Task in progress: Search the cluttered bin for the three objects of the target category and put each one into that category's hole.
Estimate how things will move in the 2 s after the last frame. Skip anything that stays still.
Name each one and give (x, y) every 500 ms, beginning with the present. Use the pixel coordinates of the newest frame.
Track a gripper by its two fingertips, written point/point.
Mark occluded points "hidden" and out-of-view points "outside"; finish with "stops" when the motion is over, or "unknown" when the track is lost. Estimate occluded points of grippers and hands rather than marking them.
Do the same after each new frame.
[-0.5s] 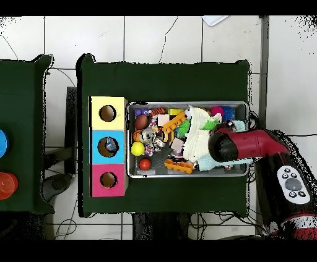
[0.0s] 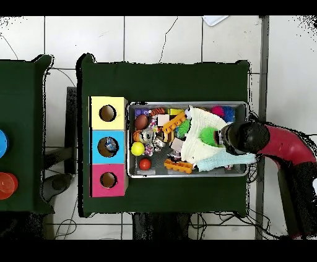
cream knitted cloth: (203, 136) (199, 137) (166, 136) (152, 134) (146, 130)
green spiky ball: (209, 136) hidden hidden hidden (137, 128)
gripper: (221, 135)/(221, 135) (196, 123)/(196, 123) (148, 121)/(149, 120) (129, 128)/(139, 124) (153, 125)/(164, 122)

